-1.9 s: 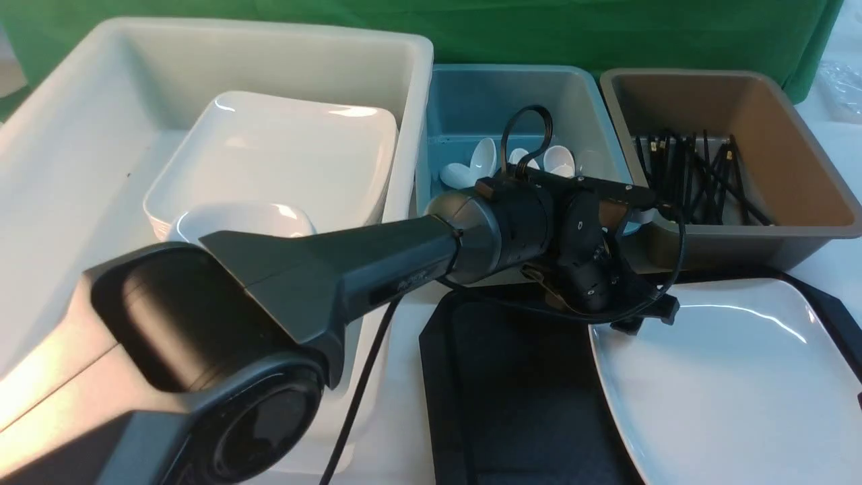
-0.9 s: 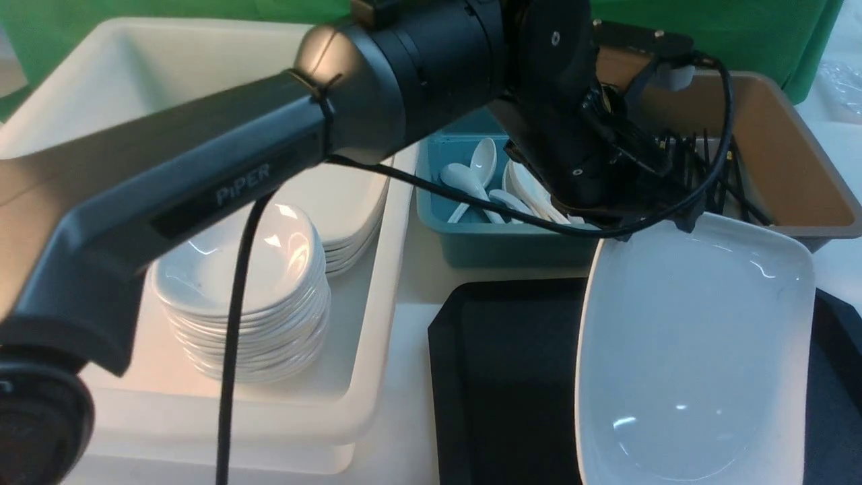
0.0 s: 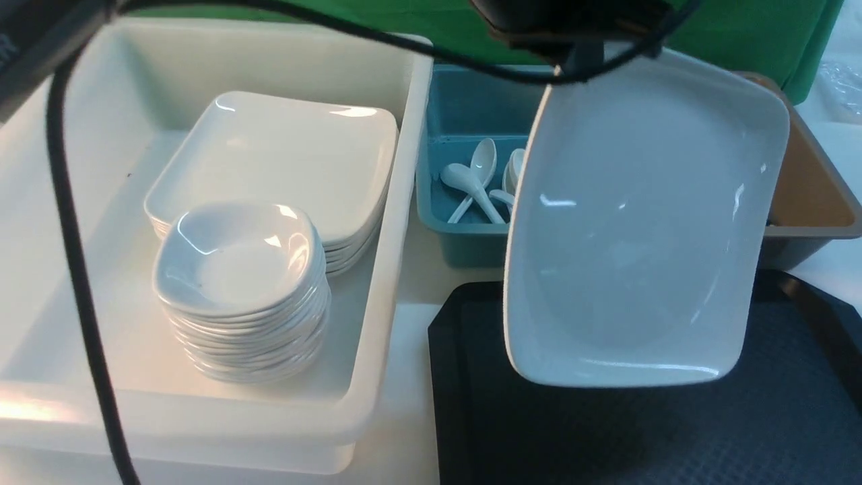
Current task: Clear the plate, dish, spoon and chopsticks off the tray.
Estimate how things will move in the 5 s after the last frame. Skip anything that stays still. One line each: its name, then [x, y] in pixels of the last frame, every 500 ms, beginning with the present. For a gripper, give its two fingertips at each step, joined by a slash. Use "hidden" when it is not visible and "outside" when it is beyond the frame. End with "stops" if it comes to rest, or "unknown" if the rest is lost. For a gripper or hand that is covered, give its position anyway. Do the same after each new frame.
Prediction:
white square plate: [641, 218] [501, 62] [301, 7] [242, 33] [245, 115] [266, 140] [270, 164] stops
robot's left gripper: [580, 51]/[584, 53] outside outside outside [116, 122]/[118, 119] [144, 148]/[147, 145] [113, 190]/[153, 167] [170, 101]/[177, 100] [299, 116]/[299, 116] [79, 330]/[80, 330] [43, 429]/[43, 429]
robot's right gripper: outside [847, 38]/[850, 38] [519, 46]/[522, 45] [478, 38]/[481, 37] [466, 31]/[469, 30] [467, 42]/[471, 41] [470, 50]/[473, 49] [454, 70]/[457, 69] outside outside outside

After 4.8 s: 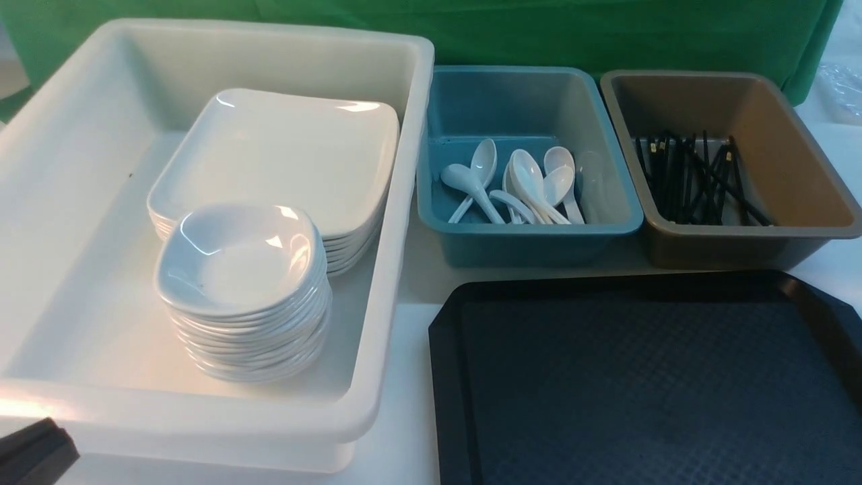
robot's left gripper: [57, 438]/[57, 438] [43, 428]/[43, 428] outside [5, 393]/[5, 393] outside outside outside outside stops

